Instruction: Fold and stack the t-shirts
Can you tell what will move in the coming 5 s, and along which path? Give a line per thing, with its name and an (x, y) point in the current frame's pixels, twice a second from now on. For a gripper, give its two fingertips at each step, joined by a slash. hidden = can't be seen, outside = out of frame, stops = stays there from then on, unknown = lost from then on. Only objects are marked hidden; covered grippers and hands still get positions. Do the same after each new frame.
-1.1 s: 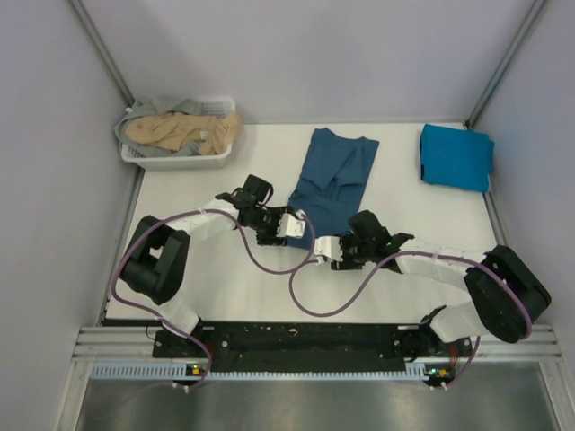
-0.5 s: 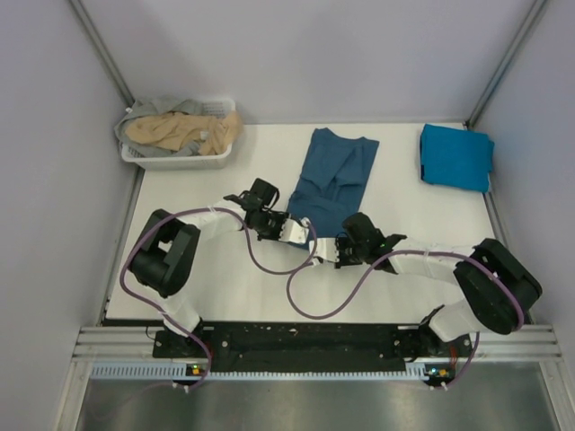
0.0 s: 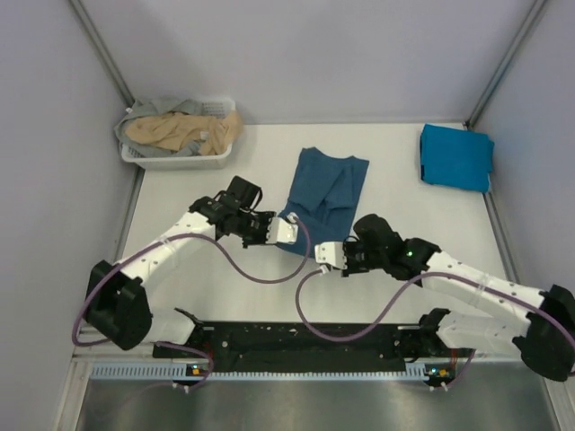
dark blue t-shirt: (323, 205) (316, 227) (316, 223) (320, 211) (325, 202) (326, 199) (326, 199) (326, 200) (337, 193) (371, 174) (409, 158)
robot's left gripper: (272, 240)/(272, 240) (266, 243)/(266, 243) (286, 197)/(286, 197) (294, 181)/(294, 181) (291, 165)/(301, 174) (278, 161)/(291, 168) (293, 195)/(304, 202) (292, 202)/(302, 208) (275, 182)/(296, 195) (235, 164)/(259, 177) (231, 168)/(255, 181)
robot's right gripper: (339, 258)/(339, 257) (342, 260)/(342, 260) (353, 217)/(354, 217) (357, 196)/(358, 196) (359, 183)/(364, 181) (361, 167)/(376, 165) (346, 199)/(361, 205) (350, 203)/(351, 204) (358, 195)/(358, 195) (394, 159)/(395, 159) (430, 136)/(431, 135)

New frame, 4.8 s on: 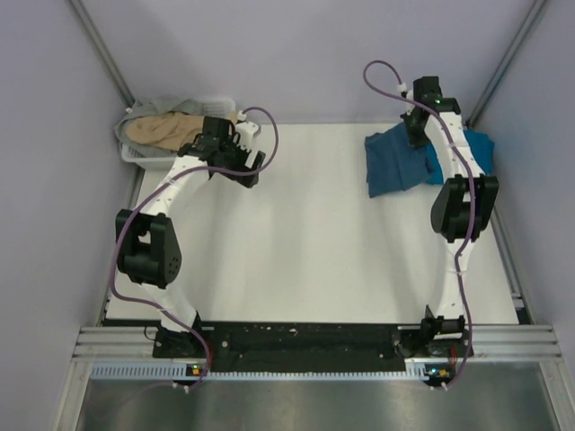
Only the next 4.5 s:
dark blue t-shirt: (398, 162) (429, 151) (440, 147) (454, 146) (460, 152) stops
robot's left gripper: (233, 167)/(256, 180) (231, 169)/(254, 182) (230, 169)/(254, 181) (228, 169)/(252, 183) (226, 172)/(250, 185) (226, 174)/(250, 188) (226, 177)/(249, 191) (224, 180)/(247, 195) (217, 200)/(243, 212) (206, 200)/(234, 209)
robot's right gripper: (417, 147)/(418, 147) (449, 131)/(450, 130) (458, 124)/(459, 124) (489, 124)/(490, 124) (479, 147)/(501, 141) (469, 146)/(481, 144) (434, 177)/(435, 177) (420, 170)/(428, 170) (386, 192)/(415, 189) (392, 218)/(422, 218)

